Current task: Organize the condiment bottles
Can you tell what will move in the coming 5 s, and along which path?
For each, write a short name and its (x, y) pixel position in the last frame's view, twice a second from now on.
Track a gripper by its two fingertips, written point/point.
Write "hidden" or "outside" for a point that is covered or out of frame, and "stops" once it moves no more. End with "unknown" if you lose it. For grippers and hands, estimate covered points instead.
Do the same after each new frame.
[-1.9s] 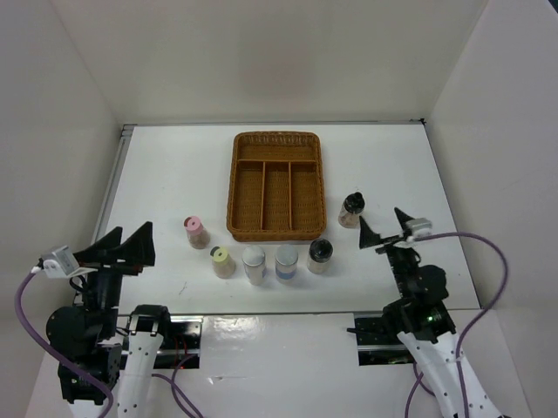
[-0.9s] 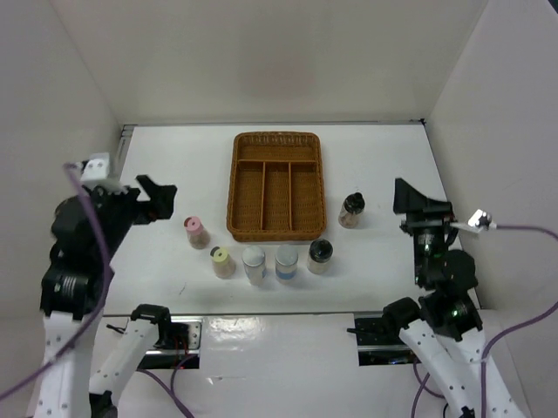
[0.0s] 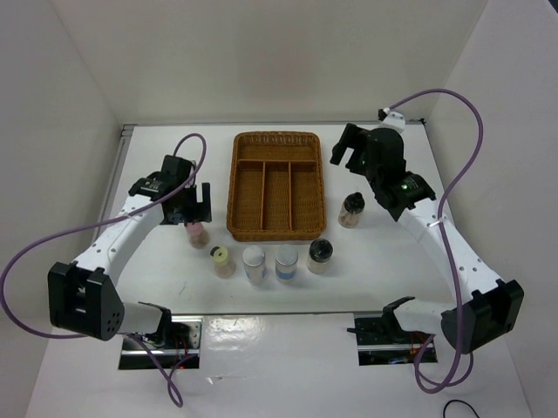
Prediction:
pink-capped spice bottle: (196, 233) (196, 233) (196, 233) (195, 181) (221, 163) (243, 163) (247, 169) stops
robot's left gripper: (178, 222)/(208, 220) (178, 227)/(205, 223) (184, 226)/(200, 224) (180, 182)/(197, 179) (214, 157)/(230, 156) (234, 158)/(250, 160) (237, 165)/(252, 167) (235, 166)/(261, 171) (201, 198)/(232, 200) (198, 244)/(229, 244) (204, 252)/(234, 254)
robot's right gripper: (335, 148)/(365, 157) (328, 152)/(358, 159) (325, 153)/(354, 160) (322, 151)/(351, 158) (334, 153)/(362, 162) (347, 149)/(375, 160) (347, 150)/(375, 161) (347, 157)/(375, 168) (340, 159)/(369, 168) (299, 178)/(329, 177) (311, 180)/(342, 182)

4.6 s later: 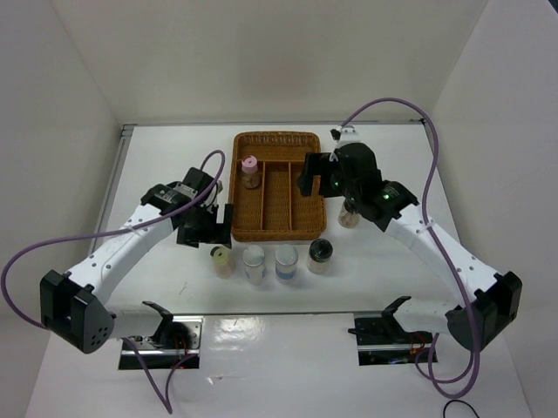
yellow-capped spice bottle: (222, 262) (222, 262) (223, 257) (225, 220) (241, 180) (244, 185) (246, 189) stops
robot's left gripper: (199, 246)/(230, 246) (205, 253)/(234, 255) (212, 256)/(229, 258) (212, 209)/(231, 209) (232, 178)/(249, 180) (234, 180)/(250, 182) (232, 186)/(259, 190) (219, 198)/(249, 205) (228, 248)/(255, 262) (232, 246)/(260, 259) (239, 250)/(265, 264)
robot's right gripper: (299, 180)/(329, 178) (312, 181)/(343, 184) (322, 181)/(353, 188) (328, 182)/(358, 190) (331, 181)/(361, 188) (328, 180)/(358, 185) (327, 180)/(356, 185) (328, 179)/(358, 185) (331, 177)/(360, 183) (337, 177)/(367, 184) (346, 177)/(375, 186)

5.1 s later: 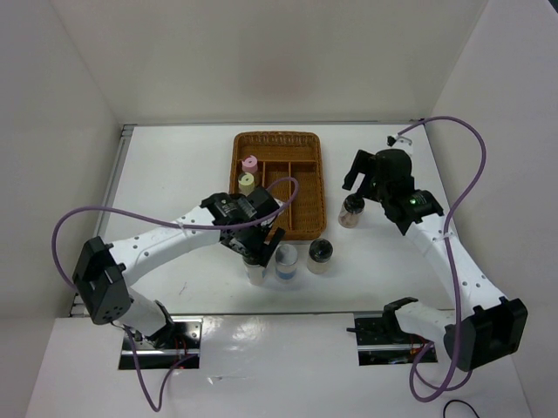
silver-lidded white shaker: (255, 265) (252, 255) (257, 205) (268, 167) (276, 160) (274, 167) stops
robot's left gripper: (240, 251)/(265, 265) (244, 253)/(263, 263) (249, 191)/(272, 199) (257, 145)/(277, 150) (267, 146)/(286, 152) (265, 157)/(283, 162) (264, 155)/(288, 162) (259, 150)/(289, 162) (266, 241)/(293, 258) (275, 241)/(301, 258) (276, 249)/(299, 264)
robot's right gripper: (347, 178)/(377, 188) (350, 180)/(379, 191) (349, 183)/(378, 193) (349, 184)/(377, 194) (352, 180)/(380, 191) (352, 180)/(381, 190) (351, 181)/(380, 191) (352, 177)/(381, 188) (358, 177)/(386, 189) (365, 179)/(393, 193) (366, 182)/(394, 197)

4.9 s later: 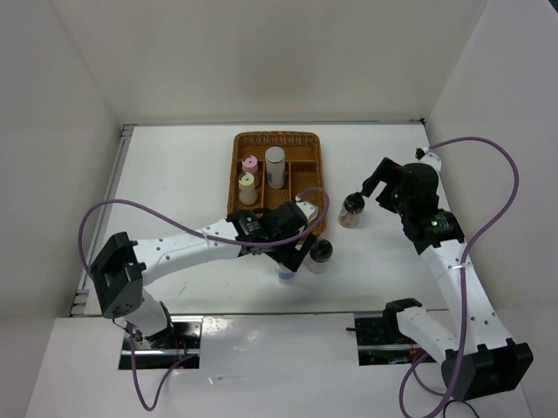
silver-lidded shaker with blue label: (286, 264) (281, 264) (269, 195) (273, 180) (273, 185) stops
black-capped jar of brown spice: (351, 210) (351, 210) (351, 210) (351, 210) (351, 210) (351, 210) (351, 210) (351, 210) (350, 210) (348, 200) (344, 180)
robot's left gripper: (276, 248)/(299, 264) (275, 249)/(293, 261) (256, 182)/(278, 189) (263, 170)/(283, 176) (265, 175)/(283, 181) (268, 176)/(286, 182) (263, 170)/(290, 180) (249, 146)/(281, 153) (247, 154)/(279, 162) (246, 158)/(277, 166) (226, 155)/(258, 160)
robot's right gripper: (366, 182)/(394, 197) (364, 184)/(392, 198) (358, 190)/(385, 203) (355, 190)/(382, 202) (353, 187)/(380, 199) (352, 186)/(376, 196) (353, 187)/(373, 195) (350, 193)/(365, 197) (351, 196)/(362, 199) (351, 196)/(360, 198) (347, 161)/(355, 163)

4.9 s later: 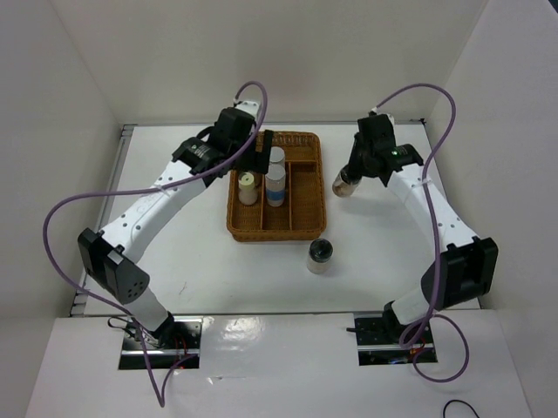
black-capped jar of brown spice: (347, 180) (326, 175) (308, 172) stops
black-capped jar of white powder: (319, 256) (319, 256) (319, 256) (319, 256) (319, 256) (319, 256) (319, 256) (318, 256) (317, 255) (309, 233) (314, 205)
robot's left gripper: (233, 156)/(265, 162) (184, 159)/(215, 155) (174, 161)/(204, 155) (176, 163)/(205, 157) (184, 181)/(212, 176) (186, 187)/(213, 182) (186, 188)/(214, 184) stops
robot's right gripper: (350, 168)/(359, 170) (315, 156)/(324, 157) (306, 158)/(314, 158) (297, 157)/(321, 157) (303, 179)/(331, 179) (310, 232)/(331, 233) (309, 245)/(327, 245) (313, 246)/(325, 245) (316, 246)/(322, 246) (307, 219)/(313, 219) (322, 188)/(328, 188)

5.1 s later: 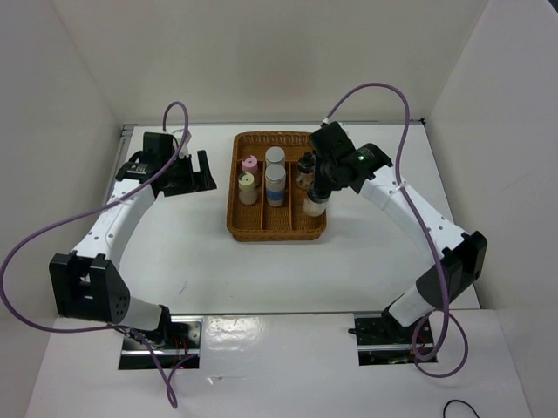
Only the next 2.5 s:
black-capped jar of white powder: (316, 199) (312, 190) (305, 191) stops
robot's left gripper: (188, 191)/(215, 186) (186, 186)/(213, 180) (186, 181)/(213, 176) (187, 178)/(213, 173) (184, 173)/(211, 169) (174, 160)/(203, 158)
robot's right gripper: (318, 185)/(324, 185) (312, 176)/(318, 176) (306, 176)/(311, 176) (298, 177)/(319, 177) (304, 154)/(335, 155) (335, 154)/(368, 159)

